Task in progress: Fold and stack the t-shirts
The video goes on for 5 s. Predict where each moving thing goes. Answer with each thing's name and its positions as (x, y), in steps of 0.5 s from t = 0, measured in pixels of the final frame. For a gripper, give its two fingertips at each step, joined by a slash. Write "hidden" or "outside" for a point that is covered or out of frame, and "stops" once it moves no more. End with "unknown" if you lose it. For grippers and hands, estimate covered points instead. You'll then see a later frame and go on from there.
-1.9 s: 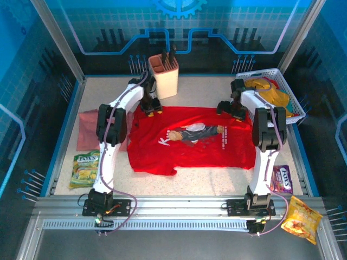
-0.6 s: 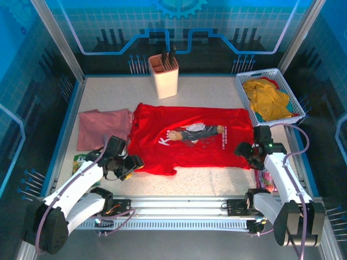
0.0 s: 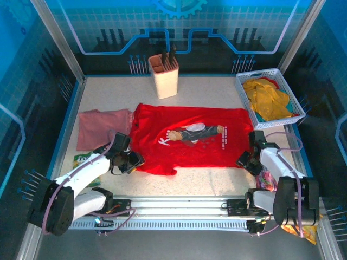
robot's left gripper: (137, 167)/(143, 163) (141, 156)/(141, 156) (146, 136)/(150, 134) (137, 150)/(144, 146) (138, 158)/(143, 155) (148, 142)/(148, 142) (150, 142)/(159, 140) (150, 140)/(153, 139) (147, 143)/(147, 143) (146, 146)/(146, 145) (142, 145)/(142, 145)
robot's right gripper: (240, 165)/(249, 171) (243, 158)/(243, 158) (242, 143)/(243, 143) (242, 142)/(242, 142) (242, 146)/(242, 146) (242, 146)/(242, 146) (242, 146)/(242, 146) (239, 143)/(248, 150) (249, 143)/(258, 152) (249, 145)/(252, 148) (253, 144)/(253, 144)

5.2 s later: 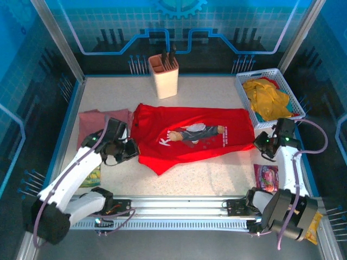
red t-shirt with bear print: (188, 135) (188, 135) (191, 129) stops
robot's left gripper: (138, 154)/(138, 154) (135, 158)/(135, 158) (132, 129)/(132, 129) (135, 121)/(135, 121) (137, 117)/(137, 117) (135, 113)/(141, 109) (138, 123)/(145, 118) (151, 139)/(156, 134) (155, 136)/(156, 135) (159, 118)/(159, 118) (164, 114)/(168, 112)
robot's right gripper: (257, 144)/(257, 144) (258, 146)/(258, 147) (252, 136)/(252, 136) (251, 133)/(251, 133) (250, 132)/(251, 132) (247, 128)/(252, 132) (237, 126)/(249, 135) (234, 132)/(247, 141) (234, 134)/(248, 143) stops

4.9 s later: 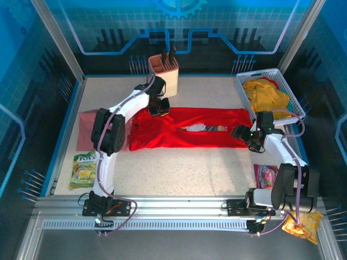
red t-shirt with bear print: (191, 128) (191, 128) (191, 128) (191, 128) (191, 128) (192, 131) (192, 134) (192, 134) (192, 133) (190, 141) (191, 153)
robot's left gripper: (166, 114)/(166, 113) (154, 120)/(162, 118) (144, 135)/(155, 132) (147, 134)/(159, 130) (147, 134)/(159, 130) (148, 133)/(160, 129) (148, 133)/(160, 129) (148, 133)/(160, 129) (149, 132)/(161, 129) (154, 132)/(166, 129) (175, 125)/(187, 123)
robot's right gripper: (234, 135)/(247, 144) (231, 133)/(245, 141) (220, 114)/(236, 119) (218, 116)/(234, 121) (216, 122)/(233, 127) (209, 137)/(227, 140) (220, 122)/(240, 122) (224, 128)/(238, 131) (215, 132)/(228, 133) (209, 147)/(221, 148) (192, 167)/(206, 167)

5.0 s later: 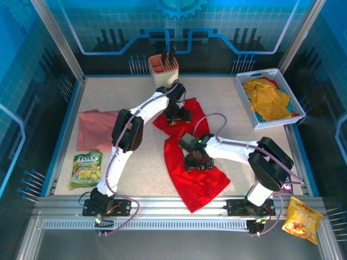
red t-shirt with bear print: (191, 153) (192, 156) (192, 158) (194, 153) (197, 147) (198, 144) (198, 144) (197, 138) (198, 130) (198, 127) (198, 127)
robot's left gripper: (176, 125)/(188, 123) (182, 118)/(194, 118) (143, 130)/(157, 129) (136, 149)/(151, 145) (140, 157)/(158, 153) (144, 165)/(161, 162) (153, 154)/(169, 153) (162, 142)/(179, 144) (159, 146)/(175, 146) (158, 158)/(167, 157) (162, 164)/(170, 163)
robot's right gripper: (191, 168)/(205, 168) (190, 146)/(210, 145) (189, 121)/(207, 119) (185, 124)/(200, 122) (192, 106)/(207, 107) (195, 98)/(211, 98) (201, 115)/(220, 116) (198, 143)/(216, 143) (198, 128)/(215, 128) (201, 138)/(216, 141) (209, 171)/(221, 174)

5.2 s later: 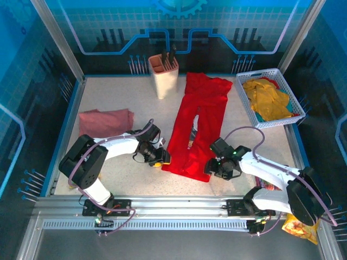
robot's left gripper: (163, 165)/(169, 163) (164, 165)/(167, 165) (168, 169)/(168, 169) (170, 172)/(170, 172) (173, 180)/(173, 180) (178, 168)/(178, 168) (181, 141)/(181, 141) (180, 131)/(180, 131) (181, 124)/(181, 124) (179, 122)/(185, 119) (169, 128)/(177, 124)
robot's right gripper: (208, 172)/(219, 176) (207, 176)/(214, 178) (208, 179)/(209, 179) (222, 180)/(222, 180) (228, 178)/(228, 178) (228, 169)/(228, 169) (223, 148)/(224, 149) (222, 132)/(222, 133) (222, 126)/(222, 126) (219, 122)/(222, 124) (215, 120)/(226, 129)

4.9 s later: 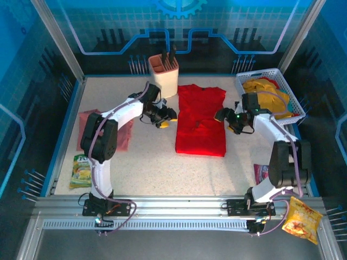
robot's left gripper: (169, 125)/(176, 121) (176, 137)/(184, 133) (180, 133)/(187, 129) (180, 119)/(187, 115) (168, 126)/(175, 122) (168, 152)/(176, 149) (174, 151)/(179, 149) (176, 150)/(180, 148) (177, 149)/(181, 148) (177, 149)/(179, 148) (178, 149)/(178, 149)
robot's right gripper: (216, 119)/(227, 127) (208, 131)/(219, 139) (206, 127)/(216, 135) (204, 117)/(214, 126) (210, 114)/(223, 122) (220, 147)/(230, 154) (218, 152)/(226, 158) (219, 153)/(224, 157) (220, 154)/(224, 156) (217, 150)/(220, 151) (220, 151)/(220, 151)

